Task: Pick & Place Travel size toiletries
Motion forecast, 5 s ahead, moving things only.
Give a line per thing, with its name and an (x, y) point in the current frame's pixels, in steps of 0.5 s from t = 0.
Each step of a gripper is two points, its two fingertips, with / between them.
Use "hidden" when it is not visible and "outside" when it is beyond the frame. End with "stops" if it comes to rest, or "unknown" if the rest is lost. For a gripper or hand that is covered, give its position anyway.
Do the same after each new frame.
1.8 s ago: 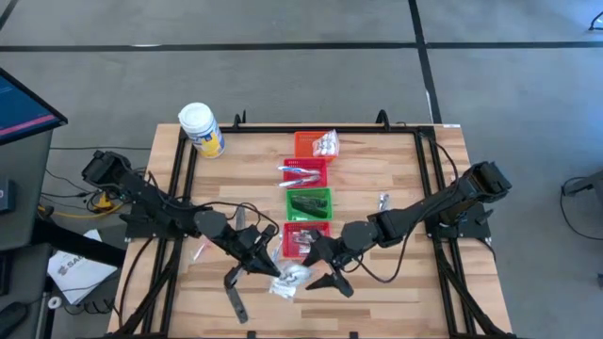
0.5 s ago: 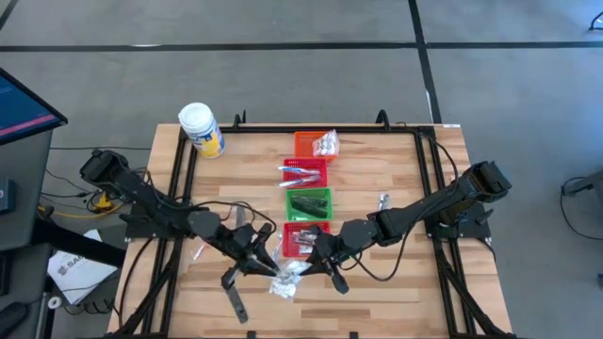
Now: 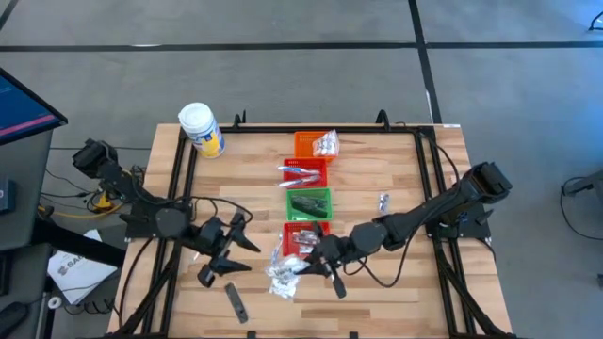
clear bag of white toiletries: (286, 266) (290, 254) (298, 245) (305, 236) (313, 227) (304, 233) (301, 235) (300, 239) (295, 243) (287, 250) (291, 259)
robot's left gripper: (261, 252)/(252, 268) (268, 245)/(261, 263) (270, 243)/(265, 260) (291, 234)/(288, 251) (299, 242)/(295, 260) (299, 241)/(294, 260) (298, 240)/(293, 259) (295, 245)/(293, 253) (291, 252)/(290, 254) (277, 253)/(277, 254) (281, 266)/(281, 267)
robot's right gripper: (294, 272)/(294, 272) (294, 259)/(293, 258) (306, 247)/(305, 246) (320, 236)/(320, 235) (310, 234)/(310, 233) (302, 240)/(302, 239) (300, 242)/(300, 241) (300, 242)/(299, 241) (300, 254)/(298, 244) (310, 258)/(308, 240) (310, 264)/(308, 248)

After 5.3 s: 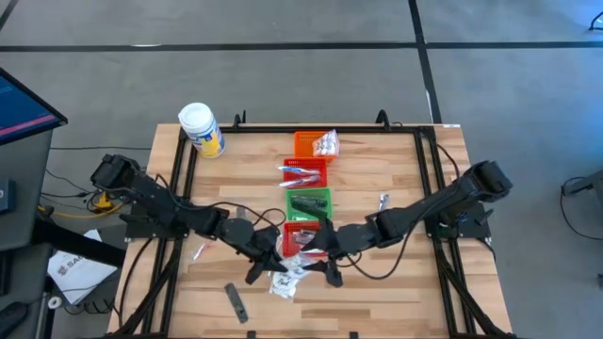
clear bag of white toiletries: (294, 265) (296, 263) (301, 232) (307, 193) (313, 154) (322, 138) (318, 145) stops
robot's left gripper: (287, 270)/(287, 271) (287, 270)/(287, 271) (287, 269)/(286, 272) (282, 269)/(279, 283) (295, 228)/(295, 243) (292, 180)/(295, 190) (283, 172)/(282, 175) (281, 178)/(279, 185) (278, 163)/(277, 171) stops
robot's right gripper: (303, 268)/(302, 251) (304, 269)/(303, 255) (303, 261)/(303, 261) (310, 229)/(310, 229) (314, 158)/(314, 158) (327, 134)/(327, 134) (323, 146)/(323, 146) (322, 143)/(322, 143) (301, 141)/(301, 141) (316, 132)/(316, 132) (313, 135)/(313, 135)

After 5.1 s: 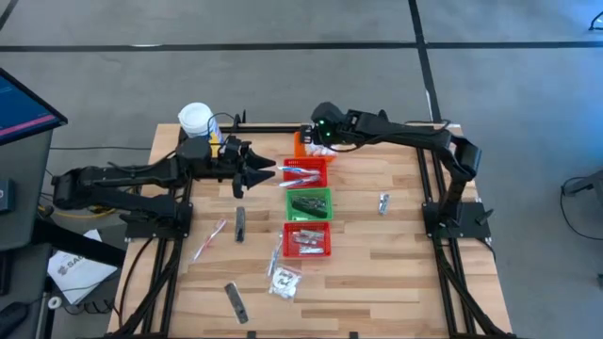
robot's left gripper: (276, 163)/(276, 173) (271, 158)/(271, 167) (269, 153)/(271, 161) (269, 152)/(270, 160) (269, 152)/(270, 161) (269, 153)/(270, 161) (269, 153)/(270, 161) (269, 154)/(270, 162) (270, 160)/(270, 169) (271, 168)/(270, 176) (273, 163)/(274, 169)
robot's right gripper: (313, 137)/(313, 137) (315, 140)/(315, 140) (320, 134)/(320, 134) (317, 144)/(317, 144) (320, 143)/(320, 143) (319, 143)/(319, 143) (316, 143)/(321, 143) (308, 138)/(316, 137) (290, 132)/(296, 130) (287, 155)/(293, 152) (305, 174)/(308, 168)

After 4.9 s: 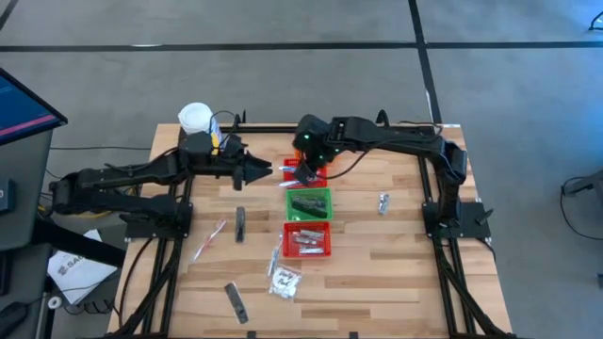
robot's left gripper: (272, 165)/(273, 171) (278, 172)/(281, 175) (284, 194)/(288, 197) (284, 196)/(289, 197) (285, 190)/(289, 190) (285, 177)/(289, 179) (287, 181)/(289, 186) (287, 192)/(287, 198) stops
robot's right gripper: (299, 172)/(303, 166) (313, 162)/(315, 154) (325, 170)/(326, 162) (342, 183)/(344, 177) (366, 193)/(370, 189) (374, 206)/(380, 204) (384, 207)/(391, 207) (390, 201)/(398, 202) (387, 210)/(395, 210) (376, 206)/(390, 208) (374, 201)/(389, 203)

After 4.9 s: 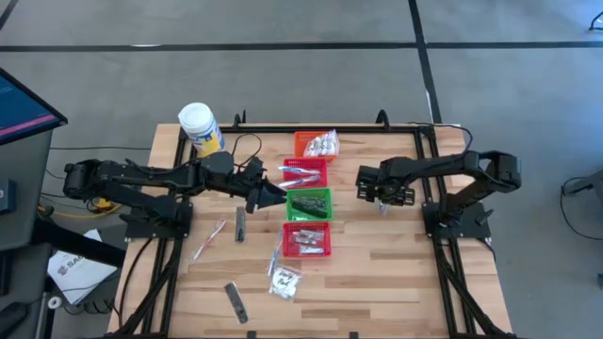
small silver packet: (383, 202) (383, 202) (383, 202) (383, 202) (381, 203) (379, 204) (379, 204) (378, 205) (374, 208) (370, 212) (369, 214)
robot's right gripper: (374, 201)/(389, 203) (373, 198)/(388, 201) (374, 199)/(389, 201) (374, 203)/(389, 206) (376, 205)/(383, 206) (376, 205)/(382, 206) (376, 205)/(381, 206) (376, 207)/(380, 208) (371, 208)/(376, 208) (368, 211)/(372, 210) (368, 212)/(368, 212)

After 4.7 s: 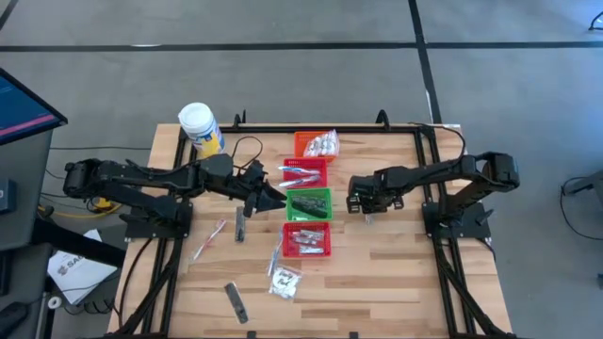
small silver packet: (368, 213) (369, 214) (369, 215) hidden hidden hidden hidden hidden (342, 206) hidden hidden
robot's left gripper: (287, 199)/(286, 205) (287, 198)/(286, 205) (287, 198)/(286, 205) (287, 198)/(286, 205) (287, 197)/(287, 204) (287, 197)/(287, 204) (288, 197)/(287, 204) (288, 197)/(287, 204) (287, 194)/(287, 200) (273, 175)/(274, 181) (264, 176)/(265, 183)
robot's right gripper: (366, 212)/(369, 211) (369, 213)/(371, 213) (359, 220)/(371, 218) (363, 222)/(377, 220) (363, 219)/(377, 216) (364, 222)/(375, 219) (365, 221)/(368, 220) (365, 220)/(368, 219) (343, 212)/(345, 211) (312, 211)/(314, 208) (305, 231)/(305, 227)

